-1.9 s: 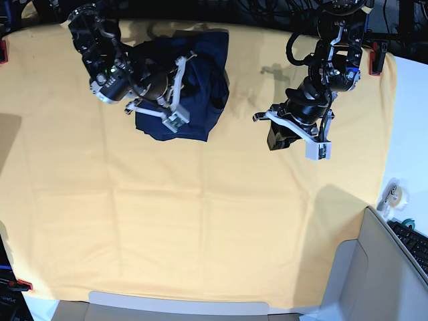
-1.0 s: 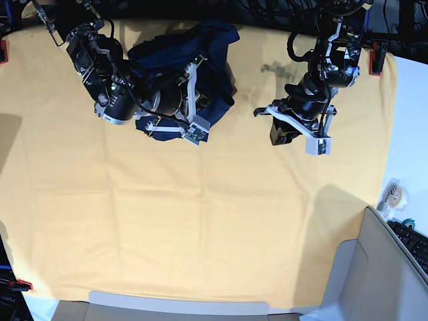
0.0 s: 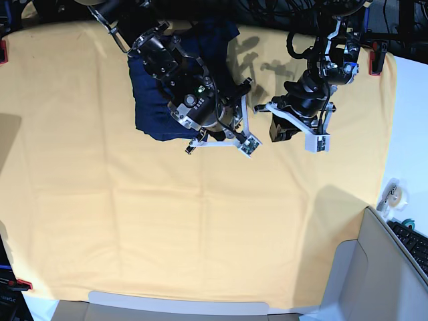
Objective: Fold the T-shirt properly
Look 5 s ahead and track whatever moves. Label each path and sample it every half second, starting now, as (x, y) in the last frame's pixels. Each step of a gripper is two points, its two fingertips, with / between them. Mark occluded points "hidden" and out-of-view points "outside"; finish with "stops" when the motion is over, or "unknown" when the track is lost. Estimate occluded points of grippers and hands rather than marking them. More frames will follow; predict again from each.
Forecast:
robot's left gripper: (274, 135)/(269, 135) (274, 132)/(268, 132) (277, 128)/(263, 128) (284, 121)/(268, 122) (283, 122)/(268, 123) (283, 115)/(268, 116) (267, 81)/(253, 86) (255, 66)/(243, 69) (248, 48)/(235, 48) (233, 47)/(219, 44) (226, 35)/(212, 32)
robot's right gripper: (224, 114)/(224, 114) (158, 172)/(157, 172) (94, 146)/(87, 144) (130, 129)/(118, 122) (154, 127)/(144, 121) (168, 120)/(159, 116) (169, 116)/(165, 115) stops

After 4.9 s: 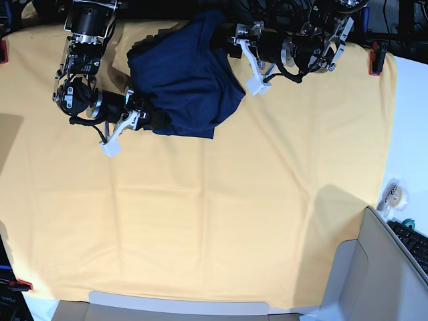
navy blue T-shirt: (185, 80) (184, 80) (181, 79) (190, 89) (196, 97) (194, 97) (187, 95) (183, 96) (184, 98) (187, 103) (190, 106)
robot's left gripper: (226, 37)/(212, 33) (223, 38)/(209, 35) (215, 34)/(206, 33) (224, 48)/(221, 48) (242, 86)/(239, 87) (239, 108)/(236, 108) (230, 110)/(227, 110) (211, 116)/(208, 115) (209, 129)/(205, 128) (211, 145)/(207, 143) (211, 151)/(208, 150)
robot's right gripper: (168, 116)/(164, 115) (168, 116)/(164, 115) (168, 116)/(164, 115) (162, 128)/(158, 128) (158, 117)/(154, 118) (151, 106)/(147, 107) (145, 90)/(140, 91) (141, 76)/(136, 77) (159, 64)/(153, 67) (167, 67)/(161, 70) (169, 70)/(164, 73)

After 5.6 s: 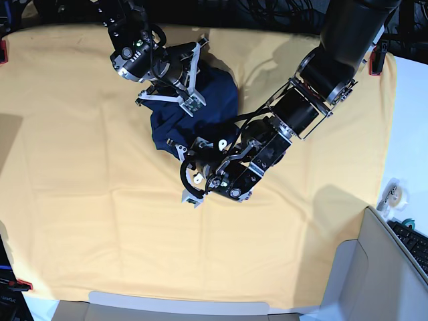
robot's left gripper: (196, 151)/(192, 150) (199, 154)/(196, 152) (206, 165)/(189, 157) (232, 200)/(213, 199) (240, 166)/(236, 166) (209, 138)/(207, 138) (223, 141)/(221, 141) (230, 171)/(228, 172) (287, 158)/(285, 159) (333, 106)/(331, 106) (345, 54)/(343, 54)
robot's right gripper: (193, 70)/(188, 75) (186, 74)/(181, 79) (186, 70)/(177, 77) (148, 93)/(138, 98) (158, 108)/(152, 111) (168, 101)/(167, 101) (149, 91)/(148, 91) (147, 87)/(147, 87) (111, 107)/(111, 107) (84, 105)/(84, 105) (112, 46)/(112, 46)

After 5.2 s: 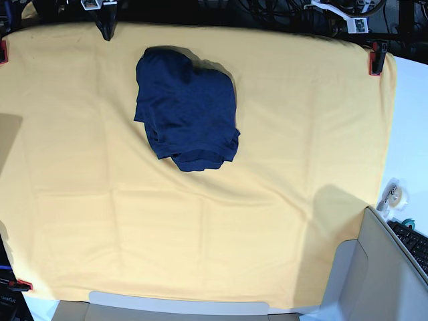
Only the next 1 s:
robot's left gripper: (329, 29)/(327, 29) outside outside
robot's right gripper: (108, 31)/(108, 31) outside outside

